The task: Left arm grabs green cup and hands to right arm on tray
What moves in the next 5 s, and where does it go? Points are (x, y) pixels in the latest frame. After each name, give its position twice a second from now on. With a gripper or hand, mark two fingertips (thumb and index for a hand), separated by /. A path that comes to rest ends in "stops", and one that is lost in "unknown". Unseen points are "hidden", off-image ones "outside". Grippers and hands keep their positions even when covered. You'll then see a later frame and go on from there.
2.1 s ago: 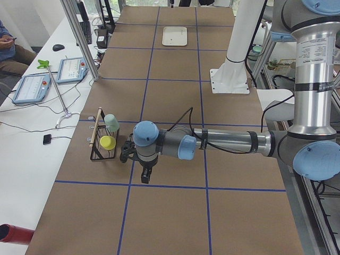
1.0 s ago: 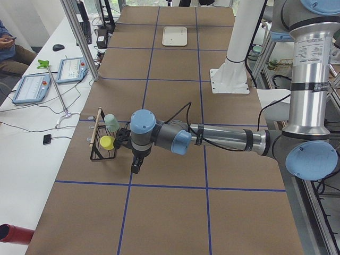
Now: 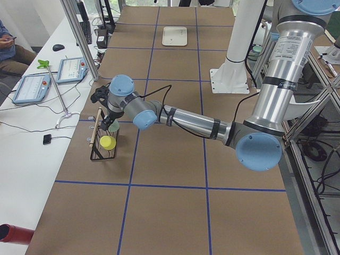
pale green cup: (112, 123) (112, 123) (112, 123) (112, 123) (112, 123) (112, 123) (112, 122) (112, 121) (111, 119) (114, 110) (117, 99)
robot's left gripper: (107, 126)/(119, 114) (109, 116)/(119, 104) (101, 121)/(109, 110) (103, 120)/(112, 110) (105, 121)/(114, 111) (106, 123)/(114, 113) (106, 124)/(114, 115) (107, 124)/(113, 117) (105, 121)/(111, 113) (104, 115)/(111, 107) (112, 98)/(118, 90)
robot's right gripper: (155, 3)/outside (152, 9)/(150, 5) stops

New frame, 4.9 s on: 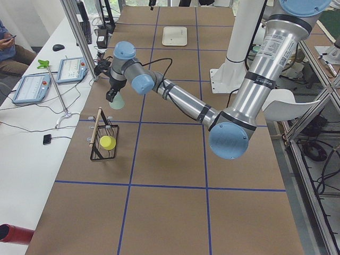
pale green cup: (116, 100) (121, 86) (125, 73) hidden hidden hidden hidden hidden hidden hidden hidden
robot's left gripper: (111, 100)/(118, 92) (114, 88)/(119, 79) (122, 73)/(126, 64) (131, 55)/(134, 45) (143, 38)/(145, 27) (152, 29)/(154, 17) (158, 28)/(159, 16) (163, 25)/(164, 13) (165, 24)/(166, 12) (167, 23)/(169, 11) (168, 24)/(170, 9)
robot's right gripper: (152, 10)/(150, 6) (150, 12)/(149, 9) (148, 14)/(147, 14) (150, 15)/(148, 19) (156, 14)/(153, 22) (167, 9)/(163, 23) (172, 4)/(168, 20) (172, 3)/(168, 19) (172, 3)/(168, 17) (172, 4)/(169, 16) (171, 9)/(169, 12)

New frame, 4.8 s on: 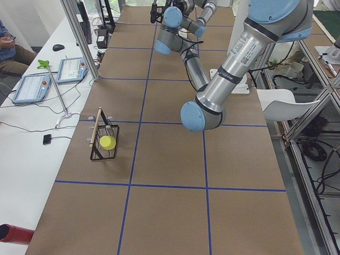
pale green cup: hidden hidden hidden hidden hidden (146, 24) (149, 14) (152, 6) (157, 5) (166, 17) (170, 25)
robot's left gripper: (168, 23)/(170, 10) (167, 26)/(170, 9) (165, 26)/(168, 9) (161, 33)/(163, 17) (147, 56)/(150, 42) (132, 85)/(136, 72) (120, 118)/(127, 106) (121, 146)/(127, 131) (136, 180)/(143, 162) (142, 184)/(149, 166) (141, 184)/(148, 166)
robot's right gripper: (171, 6)/(169, 15) (170, 10)/(170, 10) (169, 11)/(169, 12) (157, 26)/(157, 26) (148, 36)/(148, 36) (145, 26)/(145, 26) (149, 15)/(149, 15) (154, 9)/(154, 9) (160, 9)/(160, 9) (166, 19)/(166, 19) (173, 30)/(172, 30)

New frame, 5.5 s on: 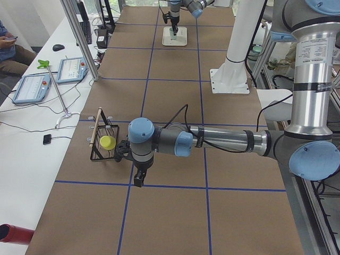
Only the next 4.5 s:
human hand on the left: (12, 40)/(15, 41) (11, 41)/(15, 42) (11, 41)/(15, 43) (10, 42)/(14, 43) (10, 42)/(14, 43) (10, 40)/(17, 44) (12, 41)/(21, 45) (14, 42)/(24, 46) stops
human hand on the right: (12, 35)/(15, 38) (12, 35)/(15, 38) (12, 34)/(15, 38) (12, 34)/(15, 38) (13, 34)/(15, 38) (15, 36)/(18, 39) (19, 37)/(22, 41) (21, 38)/(25, 41) stops
robot's left gripper: (141, 184)/(148, 166) (140, 183)/(147, 165) (141, 183)/(148, 165) (149, 186)/(156, 168) (157, 191)/(164, 173) (159, 189)/(165, 171) stops
robot's right gripper: (175, 35)/(174, 34) (172, 31)/(170, 25) (165, 16)/(163, 9) (167, 3)/outside (176, 1)/outside (179, 0)/outside stops

